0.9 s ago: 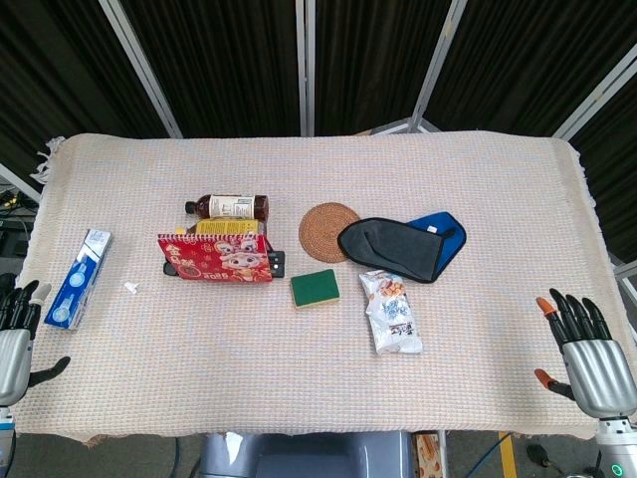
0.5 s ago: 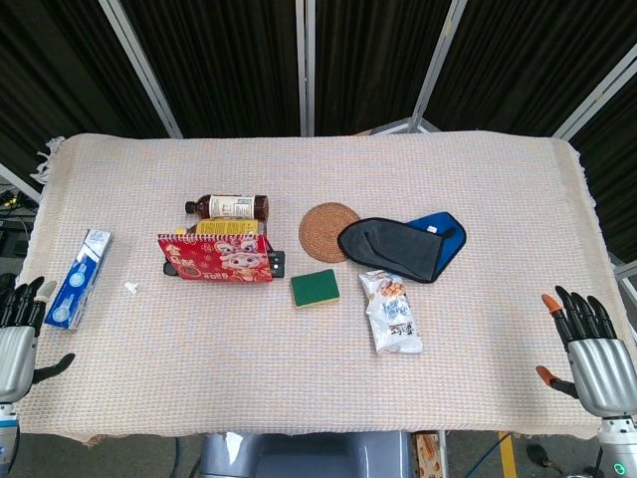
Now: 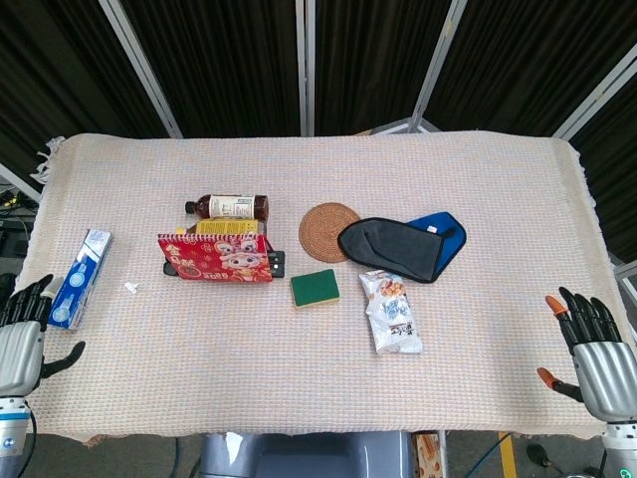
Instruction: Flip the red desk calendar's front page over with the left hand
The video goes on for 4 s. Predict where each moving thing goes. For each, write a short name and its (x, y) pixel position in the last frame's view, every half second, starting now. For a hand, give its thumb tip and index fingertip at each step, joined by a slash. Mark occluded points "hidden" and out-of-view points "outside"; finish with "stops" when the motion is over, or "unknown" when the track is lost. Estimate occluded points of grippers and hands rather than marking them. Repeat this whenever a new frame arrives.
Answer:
red desk calendar: (217, 257) (217, 257) (217, 257) (217, 257) (220, 256) (224, 250) (229, 233) (224, 235) (224, 235)
left robot hand: (83, 344)/(61, 279) (103, 305)/(112, 285) (135, 292)/(149, 283) (162, 281)/(174, 275) (182, 272)/(193, 267) (194, 260)/(204, 257) (176, 248)/(186, 230) (181, 270)/(179, 209) (174, 280)/(168, 212)

